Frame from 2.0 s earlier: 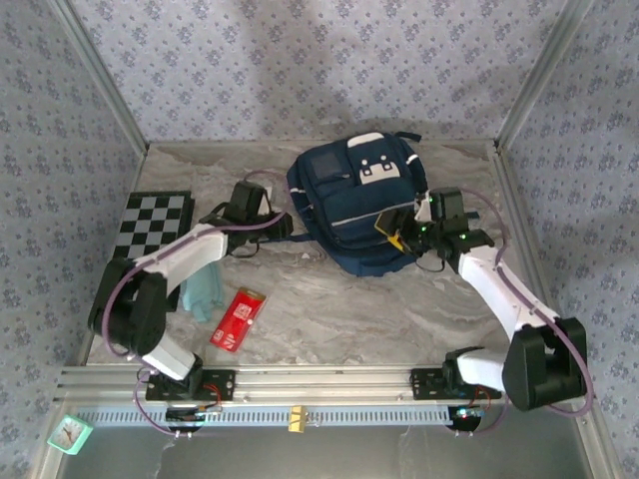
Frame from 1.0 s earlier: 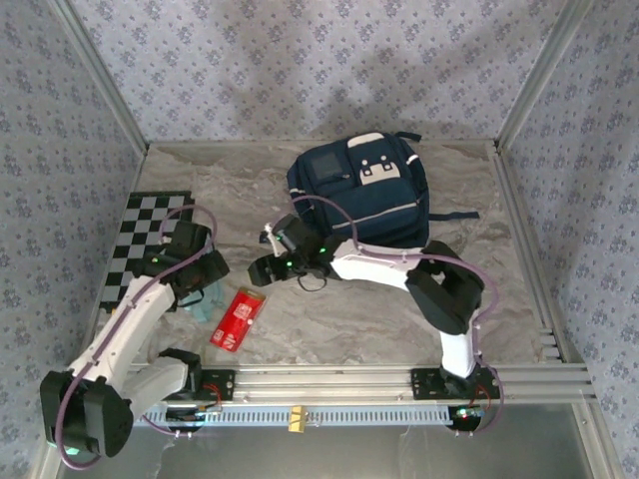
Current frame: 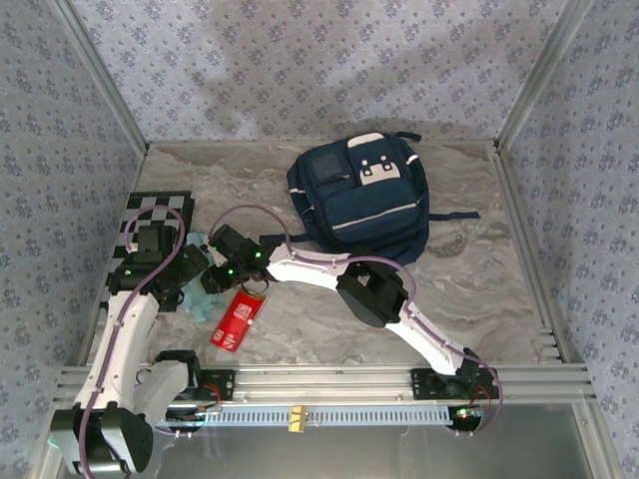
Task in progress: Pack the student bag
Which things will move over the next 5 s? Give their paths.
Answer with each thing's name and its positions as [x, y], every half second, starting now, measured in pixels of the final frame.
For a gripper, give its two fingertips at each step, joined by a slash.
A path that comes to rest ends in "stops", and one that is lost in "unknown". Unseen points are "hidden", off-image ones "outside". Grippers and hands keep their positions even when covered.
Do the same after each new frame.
light teal pencil pouch: [203, 277] [261, 254] [319, 231] [377, 208] [394, 218] [411, 228] [427, 237] [426, 236] [396, 233] [372, 220] [364, 206]
robot's left gripper: [165, 287]/[196, 261] [164, 281]/[195, 257] [190, 247]/[222, 230] [274, 237]/[307, 246] [333, 215]/[360, 237] [356, 214]/[375, 238] [367, 227]/[369, 231] [359, 198]/[359, 198] [350, 192]/[350, 193] [350, 190]/[350, 190] [349, 187]/[349, 188]
robot's right gripper: [207, 286]/[214, 282] [220, 274]/[220, 274] [284, 216]/[285, 216] [382, 221]/[382, 221] [428, 245]/[429, 245] [432, 246]/[432, 246] [430, 247]/[430, 247] [432, 243]/[432, 243] [399, 251]/[399, 251] [369, 226]/[369, 226] [357, 207]/[358, 207]

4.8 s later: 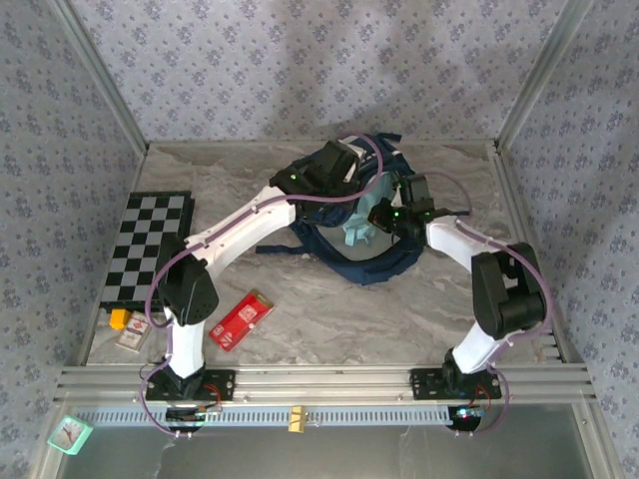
navy blue backpack: [354, 208] [354, 208] [353, 208] [353, 208] [353, 208] [353, 207] [353, 206] [353, 205] [352, 204] [357, 203] [368, 202]
light teal pencil pouch: [368, 208] [358, 203] [352, 201] [350, 201] [347, 202] [347, 202] hidden hidden hidden hidden hidden
robot's left gripper: [348, 188]/[349, 188] [346, 180]/[346, 180] [344, 181]/[345, 181] [345, 183]/[346, 183] [355, 203]/[355, 204] [350, 189]/[351, 189] [349, 188]/[350, 189] [350, 195]/[350, 196] [351, 206]/[358, 209] [303, 213]/[321, 212] [277, 204]/[290, 195]
robot's right gripper: [371, 216]/[372, 216] [341, 205]/[342, 206] [356, 195]/[368, 200] [382, 204]/[395, 211] [400, 206]/[413, 215] [346, 224]/[358, 231] [336, 207]/[341, 212] [355, 212]/[361, 216] [423, 205]/[436, 216] [381, 236]/[397, 245] [347, 234]/[363, 243]

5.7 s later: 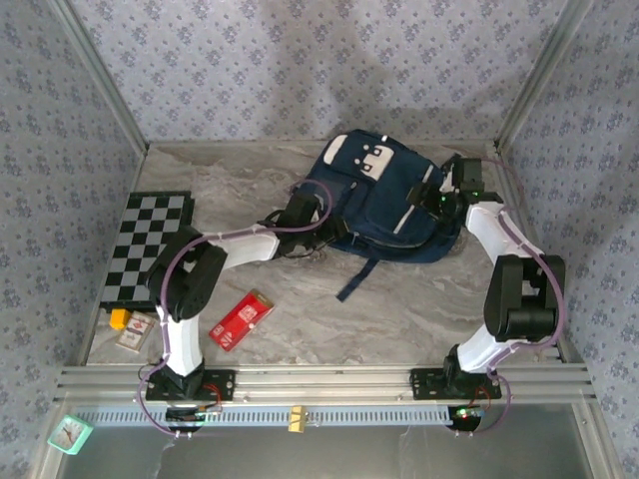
navy blue backpack: [384, 201] [380, 201] [380, 200] [381, 200] [382, 200] [383, 200] [383, 201] [383, 201] [379, 201] [373, 202] [369, 201]
robot's left gripper: [333, 236]/[343, 229] [324, 231]/[332, 222] [333, 224]/[338, 219] [339, 219]/[339, 218] [345, 222]/[345, 222] [346, 223]/[346, 222] [346, 224]/[347, 224] [346, 224]/[346, 224] [338, 222]/[338, 222] [324, 213]/[324, 213] [322, 212]/[322, 212]
robot's right gripper: [411, 199]/[426, 210] [388, 222]/[407, 228] [390, 233]/[411, 239] [354, 248]/[369, 250] [348, 242]/[357, 245] [357, 238]/[362, 240] [357, 247]/[367, 250] [364, 245]/[369, 247] [379, 256]/[381, 257] [381, 263]/[387, 264] [378, 262]/[384, 262]

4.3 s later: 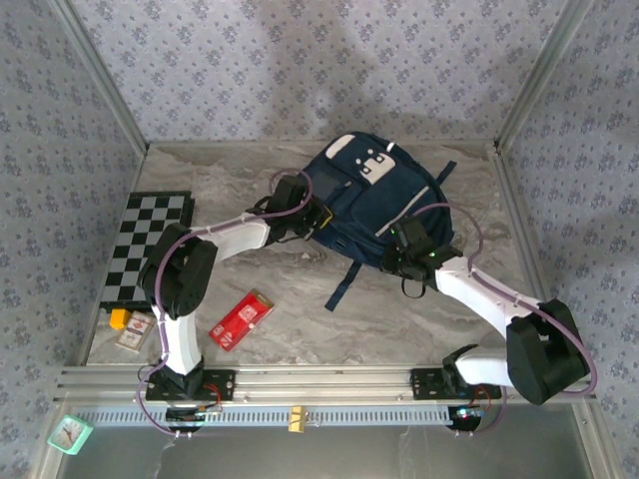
navy blue backpack: [374, 203] [371, 202] [365, 201] [359, 200] [354, 202] [350, 205] [350, 205] [350, 205] [351, 206] [356, 210] [358, 210]
robot's left gripper: [327, 216]/[327, 216] [323, 213]/[323, 213] [320, 212]/[320, 212] [304, 194]/[305, 193] [284, 213]/[297, 200] [311, 240]/[321, 227] [325, 239]/[325, 239] [299, 226]/[299, 225] [289, 198]/[293, 193] [290, 224]/[300, 211] [315, 244]/[324, 230]
robot's right gripper: [389, 261]/[392, 262] [376, 261]/[385, 262] [383, 262]/[383, 262] [370, 252]/[370, 252] [345, 254]/[345, 254] [344, 255]/[344, 255] [344, 255]/[344, 255] [370, 251]/[371, 251] [344, 250]/[345, 250] [341, 256]/[341, 256] [342, 259]/[342, 259]

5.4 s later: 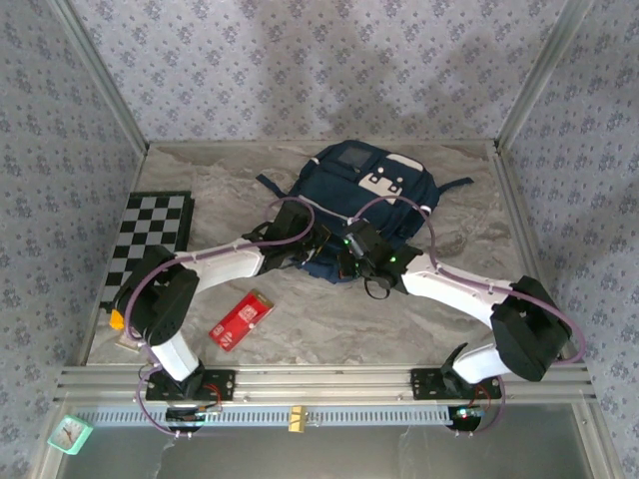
navy blue backpack: [358, 210] [358, 210] [348, 208] [349, 209] [349, 209] [347, 209] [344, 211] stops
robot's left gripper: [322, 243]/[327, 236] [317, 236]/[318, 236] [290, 215]/[291, 214] [297, 243]/[306, 230] [300, 236]/[301, 236] [294, 233]/[294, 232] [285, 235]/[292, 227] [288, 238]/[311, 226] [285, 245]/[319, 233] [292, 243]/[327, 235] [299, 242]/[335, 237]
robot's right gripper: [344, 259]/[344, 259] [349, 260]/[350, 260] [341, 250]/[342, 250] [328, 255]/[328, 255] [335, 254]/[335, 254] [366, 241]/[367, 241] [357, 240]/[368, 240] [344, 214]/[357, 218] [346, 213]/[347, 213] stops

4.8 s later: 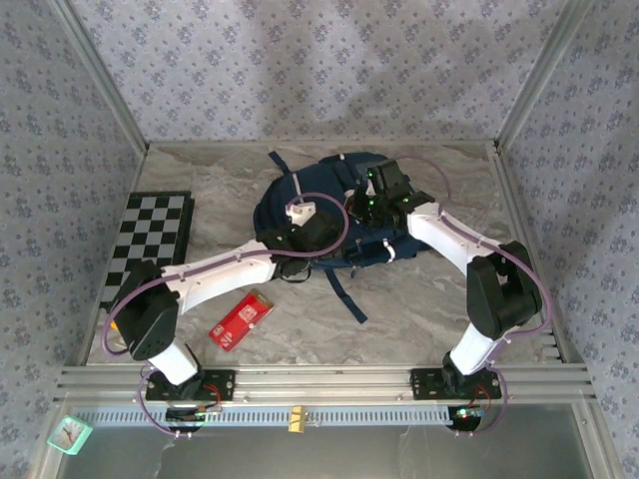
robot's left gripper: [297, 245]/[333, 239] [296, 243]/[331, 234] [288, 249]/[311, 243] [298, 240]/[321, 237] [296, 240]/[320, 240] [297, 235]/[316, 238] [311, 236]/[313, 236] [296, 237]/[297, 237] [319, 241]/[320, 241] [344, 246]/[344, 246] [344, 247]/[344, 247]
robot's right gripper: [348, 208]/[348, 208] [347, 208]/[347, 208] [347, 207]/[347, 207] [345, 206]/[346, 206] [344, 206]/[345, 206] [341, 205]/[341, 205] [342, 205]/[342, 205] [347, 204]/[347, 204] [363, 196]/[363, 196] [373, 196]/[387, 204] [356, 226]/[366, 235]

